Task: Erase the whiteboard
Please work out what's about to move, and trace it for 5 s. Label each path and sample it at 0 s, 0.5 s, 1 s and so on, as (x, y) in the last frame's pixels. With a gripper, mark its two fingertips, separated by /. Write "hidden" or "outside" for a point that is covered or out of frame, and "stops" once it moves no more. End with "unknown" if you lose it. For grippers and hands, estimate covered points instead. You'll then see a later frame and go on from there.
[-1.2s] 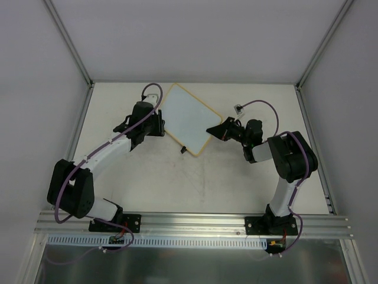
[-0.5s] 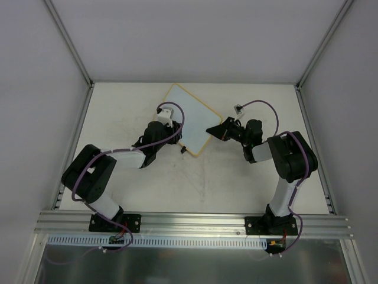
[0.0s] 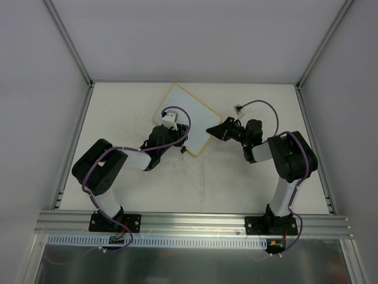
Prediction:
black eraser: (184, 133) (186, 137) (183, 136) (183, 136) (182, 132) (166, 127) (155, 158) (155, 168) stops
left gripper: (185, 127)/(186, 138) (188, 132)/(188, 143) (184, 131)/(185, 142) (185, 131)/(185, 142) (184, 127)/(184, 138) (168, 122)/(169, 133) (156, 151)/(158, 163) (156, 160)/(158, 170) (158, 150)/(162, 166) (151, 145)/(160, 165) (145, 143)/(158, 166)
right gripper: (206, 130)/(210, 133) (206, 130)/(210, 133) (206, 130)/(210, 133) (206, 130)/(210, 133) (206, 130)/(210, 133) (206, 130)/(210, 133) (206, 130)/(210, 133) (206, 130)/(210, 133) (206, 130)/(210, 133) (211, 129)/(220, 138) (221, 133)/(231, 147)

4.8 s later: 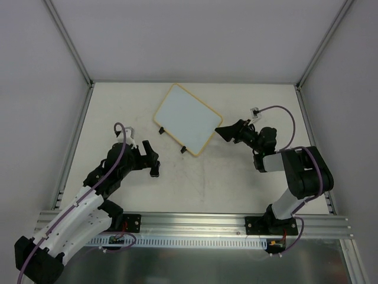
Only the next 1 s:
left gripper: (146, 141)/(158, 164) (143, 146)/(158, 169) (140, 151)/(157, 173)
right gripper: (215, 129)/(227, 141) (230, 142)/(239, 158) (239, 154)/(245, 171)

